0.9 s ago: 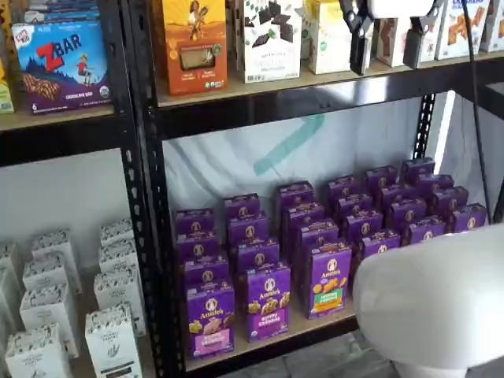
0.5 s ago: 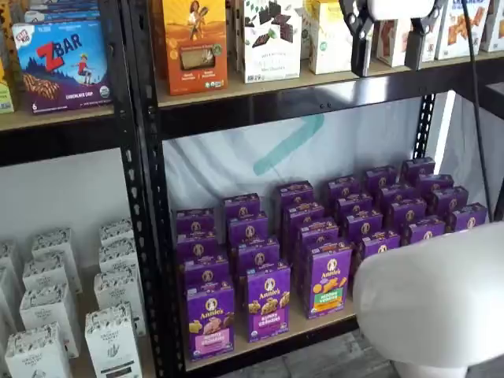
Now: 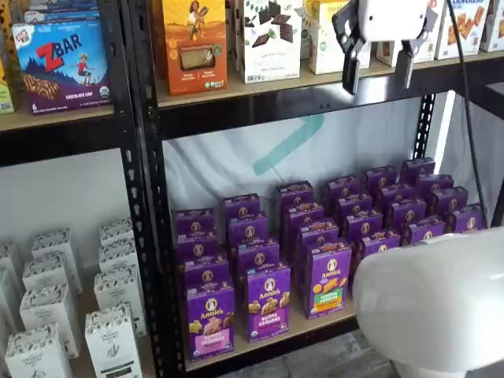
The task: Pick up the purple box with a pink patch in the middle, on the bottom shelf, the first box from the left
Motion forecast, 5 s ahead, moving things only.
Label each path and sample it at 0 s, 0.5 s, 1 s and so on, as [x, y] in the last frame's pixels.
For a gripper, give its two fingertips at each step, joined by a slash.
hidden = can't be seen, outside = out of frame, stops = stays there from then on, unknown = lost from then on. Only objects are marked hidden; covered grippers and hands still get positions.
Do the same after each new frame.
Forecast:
white gripper with black fingers: [351, 94]/[404, 88] [332, 139]/[381, 135] [317, 174]/[364, 170] [296, 213]/[340, 210] [282, 240]/[323, 237] [273, 259]/[313, 256] [268, 269]/[307, 264] [264, 277]/[301, 271] [259, 284]/[296, 278] [246, 283]/[282, 276] [238, 282]/[273, 275]

